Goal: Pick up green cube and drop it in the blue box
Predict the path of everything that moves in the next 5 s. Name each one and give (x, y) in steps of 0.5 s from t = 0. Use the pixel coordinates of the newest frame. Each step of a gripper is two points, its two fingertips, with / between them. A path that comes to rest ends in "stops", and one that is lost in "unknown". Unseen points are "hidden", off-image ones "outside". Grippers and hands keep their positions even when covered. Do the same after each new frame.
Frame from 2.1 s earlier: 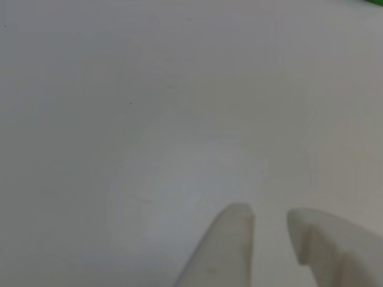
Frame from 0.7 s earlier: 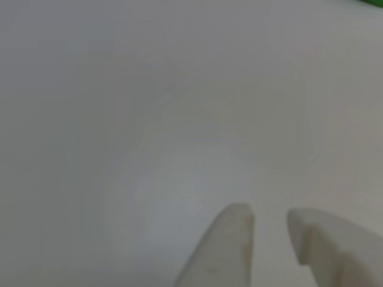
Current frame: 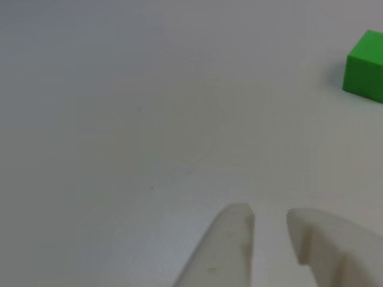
green cube: (372, 67) (326, 86) (257, 116) (236, 119) (244, 178) (247, 203) (245, 197) (246, 186) (264, 209) (258, 206) (263, 200)
white gripper: (243, 206)/(293, 212) (243, 206)/(293, 212) (243, 206)/(293, 212) (243, 206)/(293, 212) (243, 206)/(293, 212) (243, 206)/(293, 212) (243, 206)/(293, 212) (243, 206)/(293, 212) (243, 206)/(295, 212) (243, 206)/(326, 212) (243, 206)/(382, 213)

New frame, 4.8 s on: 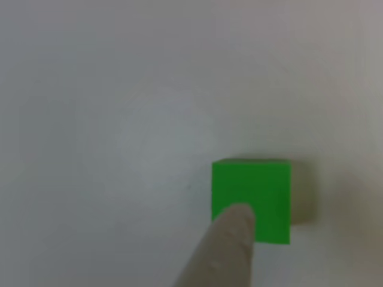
green cube: (251, 201) (286, 197) (322, 193) (350, 210) (365, 239) (358, 251) (339, 254) (321, 256) (319, 258) stops
white gripper: (243, 206)/(382, 212) (243, 206)/(382, 215) (243, 206)/(382, 217) (243, 206)/(382, 218) (243, 206)/(382, 218) (243, 206)/(381, 215) (243, 206)/(376, 209) (242, 206)/(372, 203) (242, 206)/(368, 206) stops

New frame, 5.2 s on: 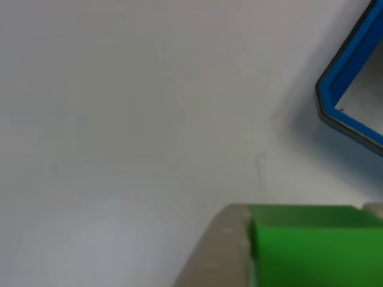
green cube: (318, 260) (318, 260) (318, 260) (318, 260) (318, 260) (318, 260) (318, 260) (243, 233) (219, 220) (218, 198) (220, 171)
white gripper: (241, 206)/(366, 207) (241, 206)/(366, 207) (241, 206)/(366, 207) (241, 206)/(366, 207) (241, 206)/(366, 207) (241, 206)/(366, 207) (241, 206)/(366, 207) (243, 206)/(380, 211) (243, 206)/(382, 212) (243, 206)/(376, 211) (243, 206)/(368, 209)

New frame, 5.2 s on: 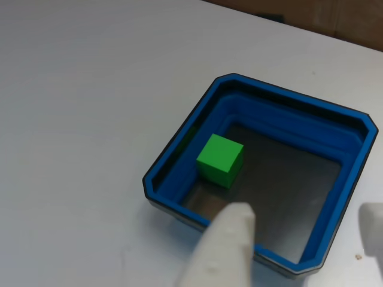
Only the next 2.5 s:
green cube: (220, 161) (218, 117) (216, 73) (214, 29) (270, 7) hidden
white gripper: (243, 206)/(364, 208) (243, 206)/(341, 209) (243, 206)/(317, 211) (243, 206)/(293, 212) stops

